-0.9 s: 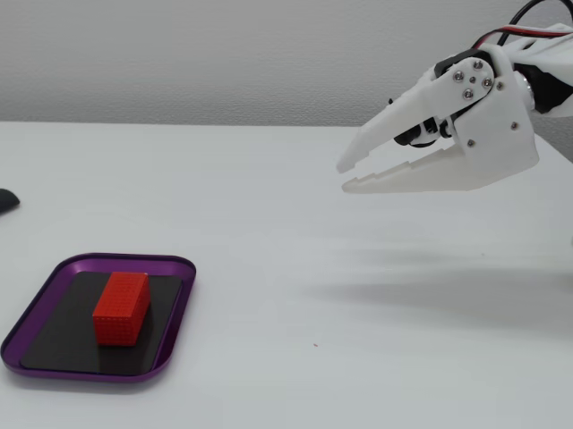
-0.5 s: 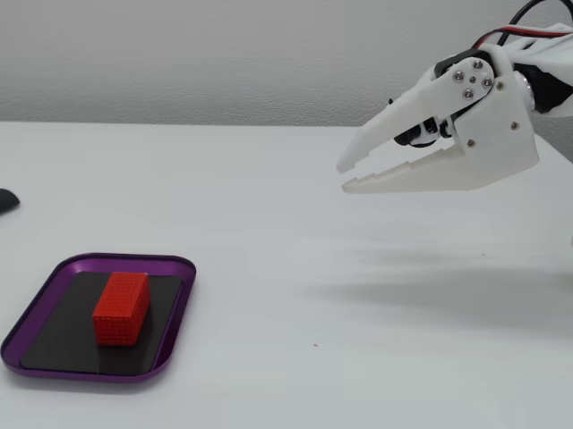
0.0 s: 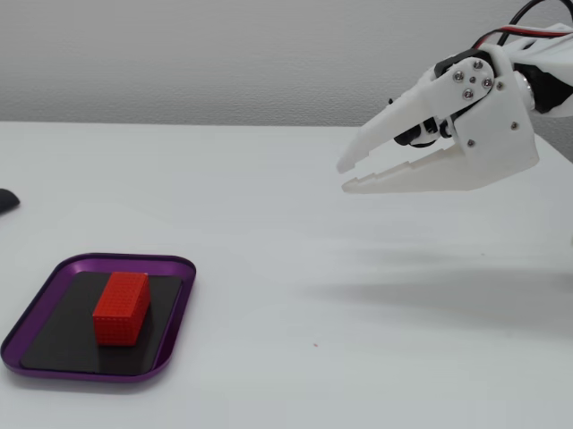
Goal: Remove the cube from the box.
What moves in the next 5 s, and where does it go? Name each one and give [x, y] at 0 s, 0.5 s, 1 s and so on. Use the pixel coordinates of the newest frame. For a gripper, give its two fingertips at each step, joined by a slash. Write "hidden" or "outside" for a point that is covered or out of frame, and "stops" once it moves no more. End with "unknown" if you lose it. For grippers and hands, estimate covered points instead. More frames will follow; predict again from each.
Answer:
red block: [122, 308] [122, 308] [122, 308] [122, 308] [122, 308] [116, 308] [116, 265] [163, 180] [209, 172] [247, 222] [284, 272]
white robot gripper: [339, 171]/[343, 188] [327, 78]/[328, 98] [219, 93]/[253, 130] [94, 194]/[177, 242] [82, 282]/[174, 316] [80, 312]/[152, 337] [82, 278]/[136, 297] [128, 190]/[178, 217] [175, 179]/[224, 209] [216, 229]/[261, 256] [256, 280]/[299, 303]

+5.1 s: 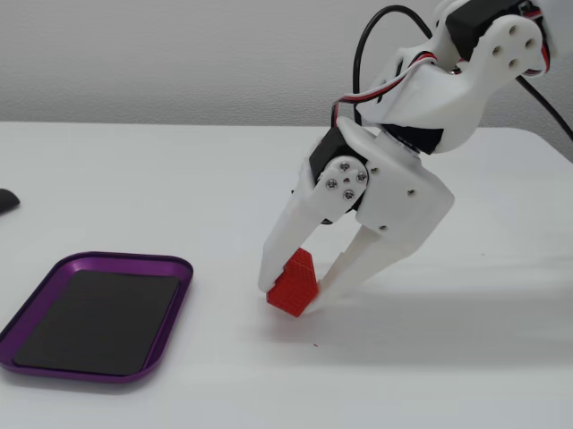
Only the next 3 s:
red block: [292, 282] [313, 310] [291, 321] stops
white robot gripper: [264, 290]/[306, 312] [282, 315]/[330, 337] [259, 305]/[327, 334] outside outside outside [340, 166]/[349, 189]

